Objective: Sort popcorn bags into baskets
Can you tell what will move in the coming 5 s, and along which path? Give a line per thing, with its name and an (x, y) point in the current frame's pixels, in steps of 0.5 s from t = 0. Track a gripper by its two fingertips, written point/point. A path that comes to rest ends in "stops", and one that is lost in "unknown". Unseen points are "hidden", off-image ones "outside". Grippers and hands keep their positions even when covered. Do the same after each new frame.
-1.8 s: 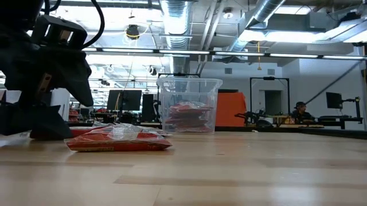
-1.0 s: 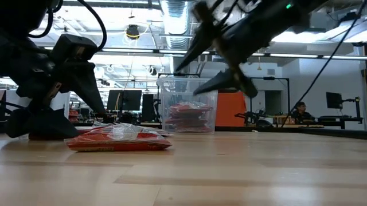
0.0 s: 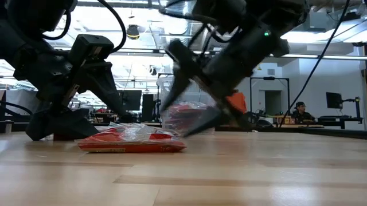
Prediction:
red popcorn bag: (132, 140) (116, 136) (106, 129) (118, 105) (133, 77) (157, 49) (181, 76) (191, 95) (190, 106) stops
robot's left gripper: (104, 148)/(126, 123) (112, 144)/(133, 120) (116, 141)/(135, 117) (124, 129)/(140, 98) (146, 79)/(157, 44) (158, 46)/(164, 22) (165, 64)/(173, 47) (153, 73)/(161, 57) (129, 79)/(139, 66) (105, 118)/(119, 108) (116, 135)/(131, 121)
robot's right gripper: (160, 118)/(184, 140) (137, 124)/(161, 144) (147, 132)/(148, 133) (144, 115)/(144, 115) (160, 72)/(160, 72) (176, 46)/(177, 46) (197, 69)/(198, 69) (198, 75)/(200, 77) (194, 67)/(204, 76) (203, 30)/(211, 39) (202, 25)/(210, 33)

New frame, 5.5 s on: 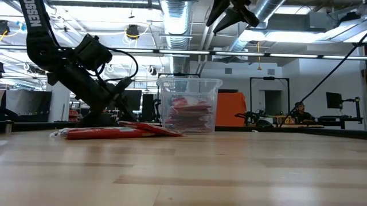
red popcorn bag: (150, 129) (140, 117) (131, 105) (117, 56) (122, 26) (126, 30) (143, 37) (179, 51) (185, 87) (183, 101) (183, 101)
red popcorn bag: (104, 133) (85, 133) (66, 134) (58, 134) stops
robot's left gripper: (122, 139)/(132, 130) (125, 136)/(125, 136) (126, 90)/(126, 90) (125, 12)/(125, 12) outside outside (130, 24)/(131, 22) (117, 43)/(124, 29) (107, 61)/(116, 46) (85, 80)/(90, 69) (57, 132)/(63, 124)
robot's right gripper: (207, 26)/(214, 32) (210, 20)/(215, 26) (217, 15)/(228, 29) (165, 22)/(181, 45) (146, 10)/(159, 29) (147, 14)/(152, 22) (158, 18)/(158, 19) (189, 38)/(190, 39) (194, 75)/(196, 78) (199, 60)/(206, 68) (210, 13)/(214, 21)

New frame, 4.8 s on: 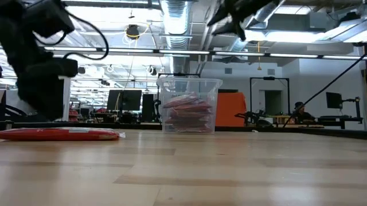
red popcorn bag: (58, 134) (58, 134) (82, 138) (92, 141) (89, 140) (77, 130) (107, 71) (129, 26) (138, 26) (152, 39) (187, 68)
robot's left gripper: (58, 119)/(64, 115) (60, 137)/(66, 128) (63, 157)/(69, 147) (77, 153)/(79, 146) (68, 159)/(73, 140) (75, 158)/(76, 154) (119, 82)/(119, 81) (142, 16)/(142, 15) (145, 25)/(145, 23) (147, 50)/(148, 35) (140, 71)/(145, 52)
robot's right gripper: (206, 26)/(211, 35) (212, 8)/(216, 17) (197, 40)/(204, 49) (143, 123)/(147, 127) (136, 143)/(139, 145) (139, 136)/(141, 137) (169, 32)/(174, 41) (156, 8)/(172, 33) (150, 16)/(157, 30) (162, 29)/(162, 30) (191, 61)/(192, 63)

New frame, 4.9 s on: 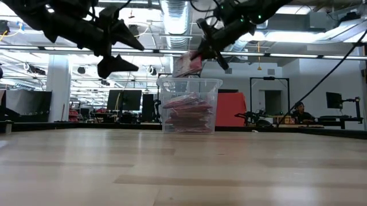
red popcorn bag: (187, 65) (188, 81) (189, 93) (190, 96) stops
robot's left gripper: (141, 69)/(146, 49) (138, 74)/(146, 55) (137, 74)/(146, 57) (141, 50)/(146, 29) (135, 13)/outside (150, 31)/(151, 10) (114, 48)/(118, 29) (110, 56)/(111, 35) (88, 48)/(92, 31) (96, 52)/(98, 34) (97, 74)/(101, 58)
robot's right gripper: (189, 58)/(190, 59) (191, 77)/(193, 80) (199, 72)/(205, 81) (220, 28)/(223, 37) outside outside outside (296, 2)/(288, 17) (291, 5)/(284, 21) outside/(289, 10) (286, 29)/(281, 43)

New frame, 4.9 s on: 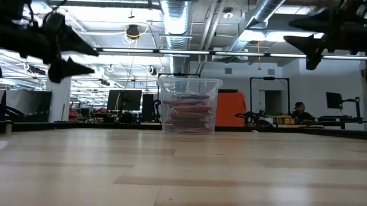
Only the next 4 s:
robot's right gripper: (289, 23)/(283, 37) (279, 53)/(279, 64) (278, 61)/(279, 71) stops

